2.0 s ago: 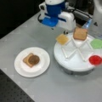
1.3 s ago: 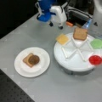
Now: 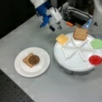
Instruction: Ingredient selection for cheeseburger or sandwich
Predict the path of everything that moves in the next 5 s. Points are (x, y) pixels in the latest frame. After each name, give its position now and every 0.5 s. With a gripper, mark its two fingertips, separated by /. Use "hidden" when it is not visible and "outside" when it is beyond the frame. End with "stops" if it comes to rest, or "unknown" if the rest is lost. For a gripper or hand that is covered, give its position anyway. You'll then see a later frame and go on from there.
gripper: (55, 31)/(60, 30) (57, 33)/(61, 31) (58, 34)/(63, 30) (59, 35)/(63, 30) (59, 37)/(62, 31) (60, 38)/(63, 32) (60, 38)/(63, 32) (60, 38)/(63, 32) (60, 39)/(63, 33) (59, 38)/(60, 37) (58, 38)/(58, 38)

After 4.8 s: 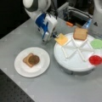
yellow cheese slice: (61, 39) (60, 38) (57, 35) (52, 35) (46, 36) (43, 41) (38, 48) (35, 50) (32, 54) (31, 56) (31, 56)
gripper: (58, 38)/(58, 38) (56, 37)/(56, 36) (54, 34)/(54, 34) (49, 33)/(49, 33) (43, 34)/(43, 34) (40, 39)/(40, 39) (35, 46)/(35, 46) (33, 48)/(34, 48) (29, 52)/(30, 52) (29, 54)/(29, 54) (29, 55)/(29, 55)

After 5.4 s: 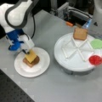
yellow cheese slice: (31, 56) (31, 56) (31, 56) (31, 56) (31, 57) (32, 58) stops
gripper: (28, 54)/(28, 54) (28, 54)/(28, 54) (28, 54)/(28, 54) (28, 55)/(28, 55) (28, 55)/(28, 55) (25, 55)/(30, 55) (23, 54)/(30, 54) (24, 51)/(30, 52) (25, 47)/(33, 50) (35, 44)/(45, 48) (47, 41)/(57, 47)

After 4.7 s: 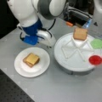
gripper: (38, 43)/(49, 48) (50, 41)/(61, 47) (60, 40)/(71, 47) (67, 40)/(79, 47) (70, 42)/(81, 49) (72, 43)/(83, 51) (72, 44)/(84, 52) (72, 44)/(83, 52) stops

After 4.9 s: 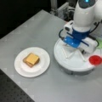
brown bread slice: hidden hidden hidden hidden hidden hidden hidden hidden hidden (67, 36) (63, 37)
red tomato slice: (95, 60) (96, 60) (97, 57) (99, 53) (99, 53) (99, 53) (99, 53) (99, 52) (99, 50) (99, 48) (98, 45)
gripper: (72, 45)/(83, 52) (71, 45)/(82, 52) (71, 46)/(83, 51) (70, 45)/(83, 49) (70, 45)/(83, 49) (70, 45)/(83, 49) (72, 46)/(85, 49) (74, 48)/(87, 49) (73, 48)/(87, 48) (73, 49)/(87, 48) (72, 50)/(85, 47)

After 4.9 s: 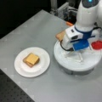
brown bread slice: (63, 37) (63, 37) (62, 38) stops
gripper: (73, 50)/(85, 47) (72, 50)/(85, 47) (72, 51)/(84, 47) (72, 52)/(84, 47) (72, 52)/(84, 47) (72, 51)/(85, 48) (72, 51)/(85, 48) (73, 49)/(86, 46) (72, 49)/(86, 45) (72, 44)/(86, 44) (70, 43)/(85, 44)

